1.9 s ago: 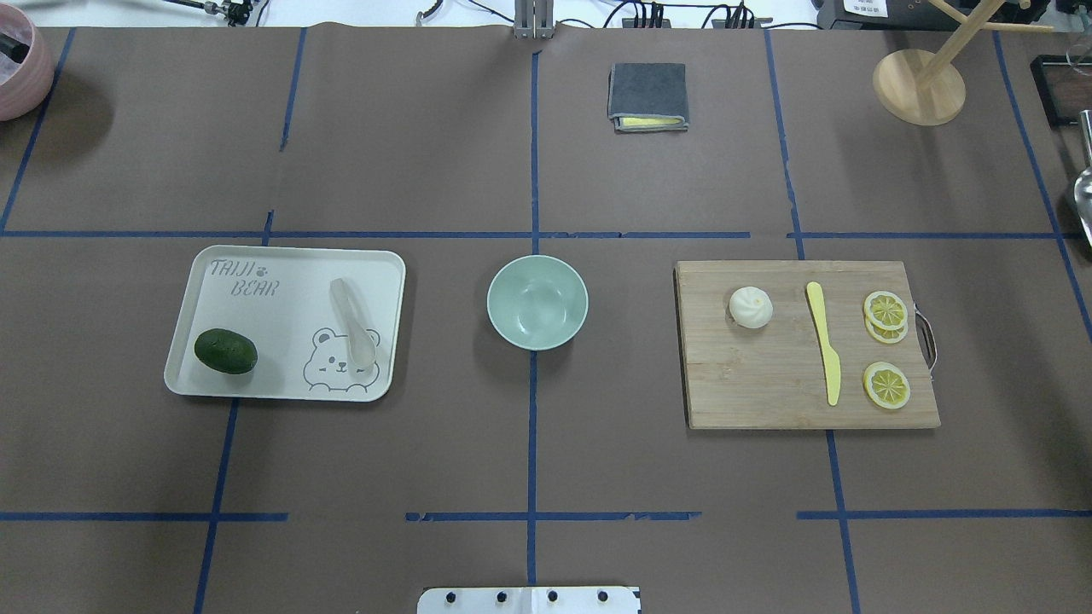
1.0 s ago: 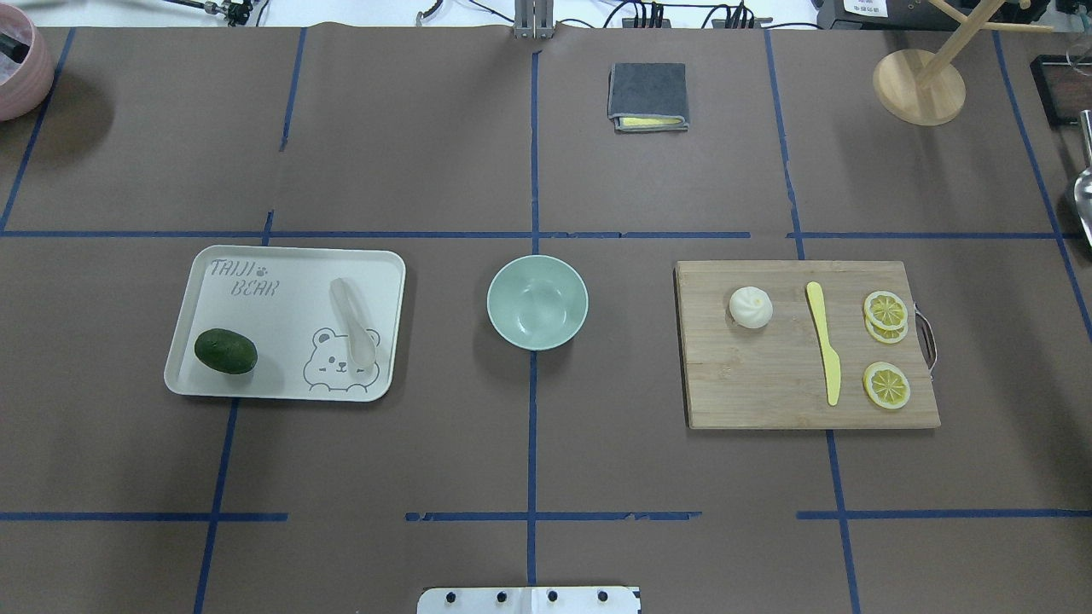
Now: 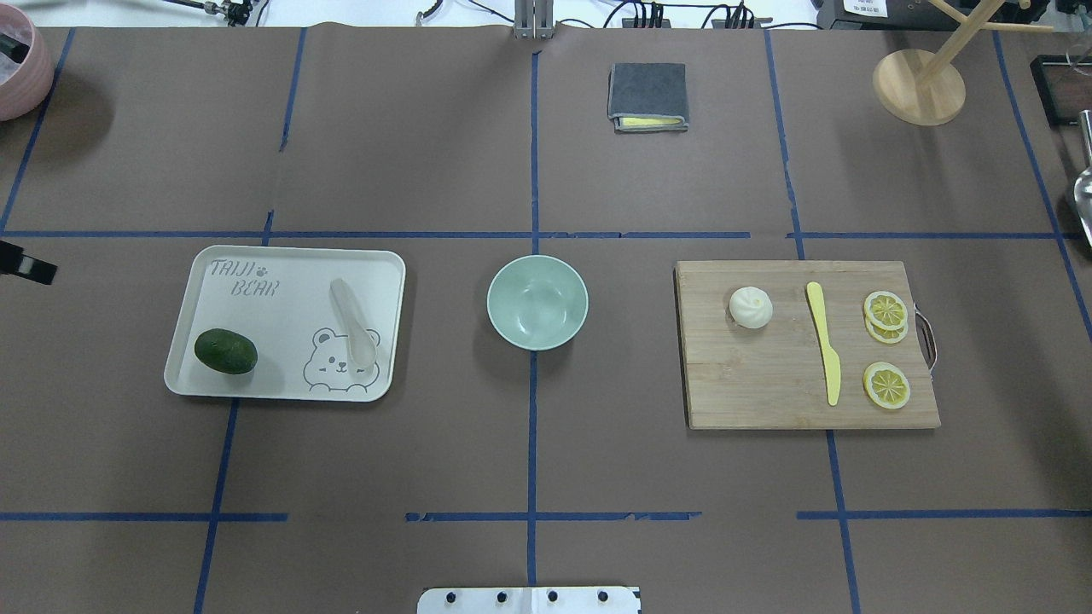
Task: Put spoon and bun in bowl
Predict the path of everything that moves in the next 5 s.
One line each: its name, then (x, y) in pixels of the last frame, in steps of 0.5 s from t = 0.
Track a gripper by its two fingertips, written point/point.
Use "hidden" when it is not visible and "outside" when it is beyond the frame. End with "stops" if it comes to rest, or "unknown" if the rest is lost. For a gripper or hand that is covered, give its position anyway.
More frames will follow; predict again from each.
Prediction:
white ceramic spoon: (355, 327) (355, 327) (355, 327) (355, 327) (355, 327) (355, 327) (373, 320) (413, 307) (514, 285) (535, 290) (535, 291)
robot's left gripper: (9, 269)/(56, 276) (240, 299)/(297, 276) (321, 318)/(379, 293) (310, 309)/(366, 290) (310, 315)/(362, 300) (323, 324)/(369, 312) (356, 317)/(367, 314) (412, 294)/(424, 293) (515, 262)/(528, 263) (544, 259)/(557, 261) (509, 266)/(541, 270)
robot's right gripper: outside outside outside outside outside outside outside outside outside outside (1046, 278)/outside

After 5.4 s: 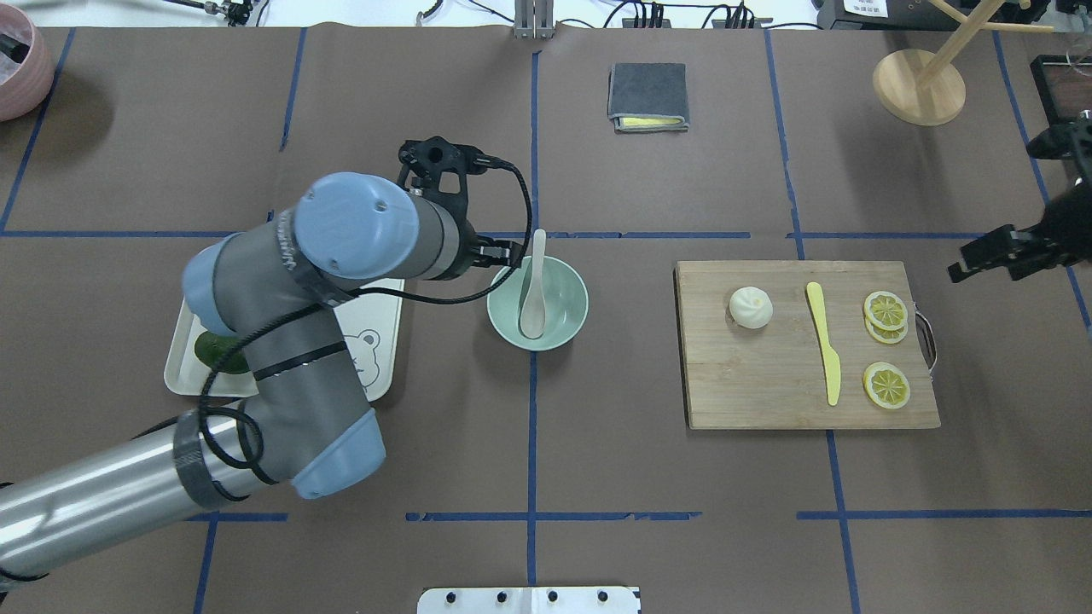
white steamed bun: (751, 307) (751, 307) (751, 307) (751, 307) (732, 294) (670, 281) (576, 296) (544, 319) stops
robot's left gripper: (450, 249)/(505, 257) (362, 226)/(419, 234) (340, 229)/(400, 235) (334, 231)/(395, 237) (331, 232)/(393, 238) (317, 235)/(378, 242) (307, 236)/(369, 244) (306, 236)/(367, 244) (280, 227)/(343, 239) (170, 170)/(238, 195) outside/(44, 155)
robot's right gripper: (951, 275)/(1007, 272) (783, 277)/(841, 284) (732, 295)/(789, 302) (733, 312)/(781, 317) (740, 310)/(751, 312) (669, 285)/(677, 286) (566, 295)/(572, 296) (530, 300)/(543, 303) (548, 277)/(606, 290) (731, 226)/(795, 236) (960, 209)/(1023, 209)

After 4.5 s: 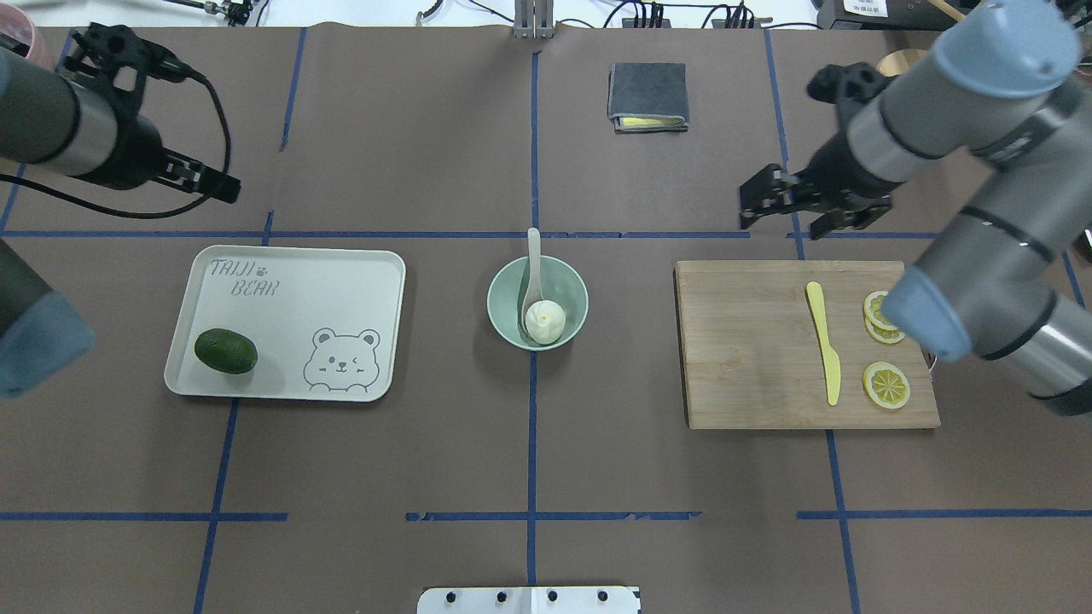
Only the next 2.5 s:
robot's left gripper: (164, 168)/(231, 193) outside/(34, 154) outside outside outside outside
robot's right gripper: (741, 224)/(805, 234) (969, 210)/(1032, 210) outside outside outside outside

